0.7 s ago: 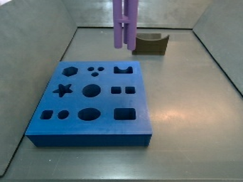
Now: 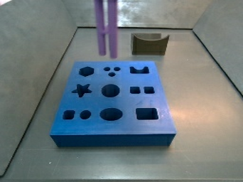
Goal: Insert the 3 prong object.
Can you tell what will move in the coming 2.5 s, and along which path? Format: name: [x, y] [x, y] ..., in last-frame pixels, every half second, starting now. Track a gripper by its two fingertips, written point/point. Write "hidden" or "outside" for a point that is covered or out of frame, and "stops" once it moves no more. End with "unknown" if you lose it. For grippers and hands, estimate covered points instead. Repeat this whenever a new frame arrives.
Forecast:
purple three-prong peg: [106, 12] [105, 25] [106, 30] [108, 36] [109, 37] [111, 43]
robot gripper: outside [84, 4]/[116, 8] [89, 12]/[115, 18] [94, 19]/[115, 28] [96, 20]/[116, 29] [98, 28]/[118, 38]

